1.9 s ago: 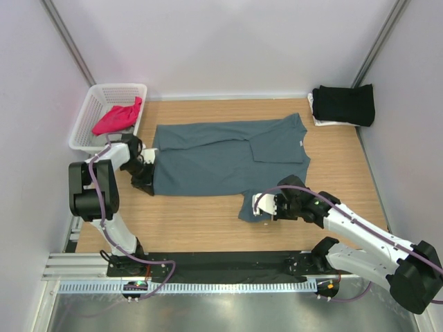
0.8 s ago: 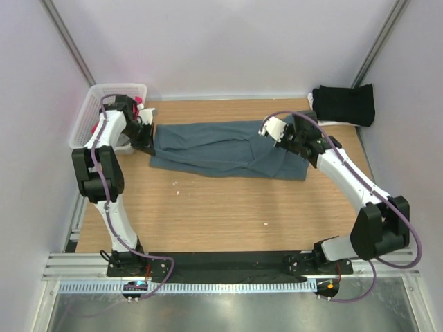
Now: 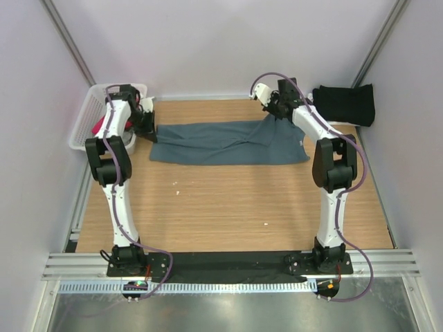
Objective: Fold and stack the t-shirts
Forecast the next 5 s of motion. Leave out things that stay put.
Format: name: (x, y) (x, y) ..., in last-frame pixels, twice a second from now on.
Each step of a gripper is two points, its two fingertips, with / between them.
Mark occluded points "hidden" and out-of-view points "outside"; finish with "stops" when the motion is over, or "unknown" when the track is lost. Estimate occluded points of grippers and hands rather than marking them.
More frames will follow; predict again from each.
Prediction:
robot's left gripper: (157, 141)/(157, 141) (149, 136)/(159, 134) (169, 150)/(175, 150) (170, 162)/(176, 161) (170, 163)/(176, 163) (170, 163)/(176, 163) (170, 159)/(177, 159) (177, 146)/(185, 147) (175, 160)/(182, 161) (174, 164)/(181, 165) (173, 165)/(180, 166)
robot's right gripper: (276, 110)/(276, 110) (277, 108)/(283, 102) (264, 135)/(270, 132) (267, 145)/(273, 143) (265, 147)/(269, 146) (264, 129)/(264, 129) (255, 123)/(263, 120) (265, 134)/(274, 132) (263, 124)/(271, 122) (283, 108)/(291, 106) (268, 111)/(276, 110)

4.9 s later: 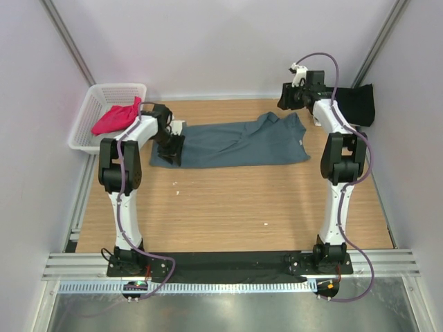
robot's left gripper: (173, 163)/(180, 164) (173, 166)/(180, 167) (175, 169)/(182, 170) (176, 169)/(183, 170) (176, 169)/(183, 170) (177, 169)/(184, 170) (177, 169)/(184, 170) (176, 142)/(190, 145) (172, 141)/(189, 146) (168, 152)/(186, 159) (169, 174)/(189, 182)
robot's right gripper: (277, 106)/(285, 105) (252, 119)/(258, 118) (246, 127)/(252, 126) (249, 126)/(252, 125) (242, 125)/(247, 124) (244, 124)/(246, 124) (241, 122)/(242, 122) (239, 117)/(251, 113) (261, 122)/(275, 120) (263, 134)/(276, 133) (255, 120)/(267, 120)

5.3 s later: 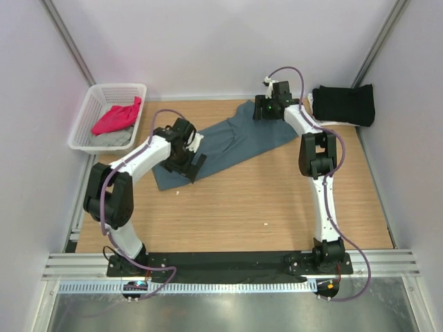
blue-grey t-shirt: (230, 143) (230, 143) (230, 143) (230, 143) (230, 143) (230, 143) (230, 143) (230, 146) (233, 153) (237, 162) (241, 166)
robot's left gripper: (173, 172)/(193, 181) (162, 171)/(175, 189) (165, 180)/(173, 194) (169, 190)/(173, 196) (166, 188)/(170, 194) (165, 182)/(171, 190) (164, 188)/(168, 194) (172, 197)/(172, 197) (202, 222)/(202, 222) (239, 232)/(239, 232) (257, 227)/(257, 227)
robot's right gripper: (253, 118)/(266, 117) (262, 108)/(277, 106) (262, 123)/(277, 121) (262, 129)/(276, 127) (261, 130)/(276, 128) (261, 129)/(276, 127) (262, 129)/(276, 127) (265, 129)/(279, 127) (261, 132)/(274, 129) (250, 124)/(263, 121) (246, 121)/(259, 118)

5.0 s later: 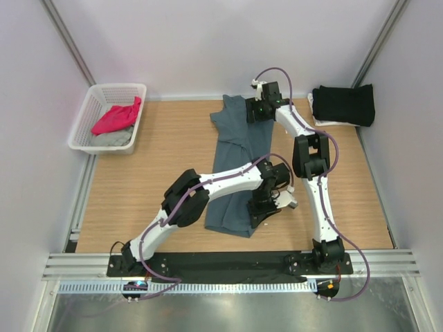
blue-grey t-shirt: (241, 166) (242, 166) (242, 166) (242, 166) (242, 166) (242, 166) (242, 166) (243, 166) (244, 161) (244, 146) (244, 137)
robot's left gripper: (255, 228)/(255, 228) (259, 225)/(260, 230) (265, 199)/(271, 223) (211, 166)/(232, 172) (202, 215)/(219, 210) (209, 217)/(223, 210) (212, 218)/(221, 214) (218, 222)/(218, 222) (225, 212)/(225, 212) (225, 177)/(225, 177) (225, 143)/(225, 143)
robot's right gripper: (247, 122)/(259, 119) (247, 121)/(260, 118) (271, 113)/(287, 111) (271, 166)/(283, 174) (264, 212)/(276, 223) (259, 215)/(269, 224) (257, 220)/(266, 227) (260, 222)/(260, 222) (266, 214)/(266, 215) (267, 172)/(267, 172) (264, 145)/(264, 145)

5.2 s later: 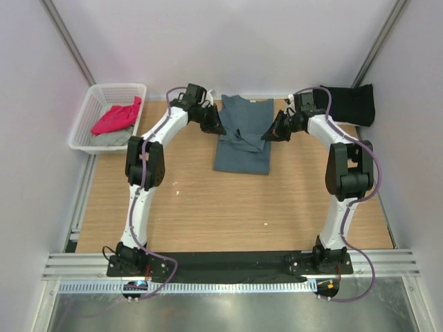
blue-grey t-shirt: (244, 136) (244, 136) (244, 136) (244, 136) (244, 136) (243, 136) (240, 145) (234, 152) (232, 152) (230, 147) (228, 147)
robot's left gripper: (225, 133)/(226, 133) (208, 142)/(220, 138) (207, 168)/(219, 161) (212, 171)/(223, 164) (217, 172)/(224, 167) (222, 170)/(222, 170) (233, 169)/(233, 169) (226, 178)/(227, 178) (212, 157)/(212, 157) (202, 139)/(206, 138) (181, 129)/(197, 120)
robot's right gripper: (263, 139)/(263, 139) (275, 134)/(283, 140) (268, 170)/(276, 179) (264, 168)/(271, 176) (261, 169)/(269, 176) (265, 170)/(266, 170) (269, 161)/(269, 161) (271, 163)/(272, 163) (261, 132)/(262, 133) (246, 117)/(250, 121) (259, 106)/(267, 110)

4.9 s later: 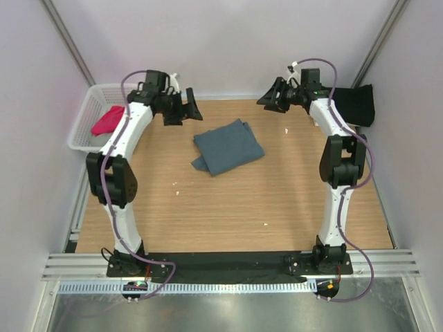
blue-grey t-shirt: (228, 147) (228, 147) (228, 147) (229, 147) (230, 148) (230, 148) (231, 147) (234, 146) (262, 130) (292, 110) (324, 92)
robot's left gripper: (184, 124)/(202, 118) (187, 150)/(200, 137) (192, 158)/(205, 146) (213, 133)/(224, 124) (227, 154)/(239, 145) (227, 154)/(239, 145) (227, 154)/(239, 145) (221, 148)/(234, 140) (188, 132)/(207, 130) (183, 144)/(203, 143) (188, 145)/(208, 145)
robot's right gripper: (257, 104)/(263, 108) (261, 131)/(270, 135) (257, 137)/(264, 142) (254, 134)/(260, 141) (248, 137)/(253, 143) (247, 137)/(253, 143) (242, 141)/(247, 145) (251, 142)/(252, 142) (276, 121)/(277, 121) (303, 103)/(304, 103) (330, 83)/(331, 83)

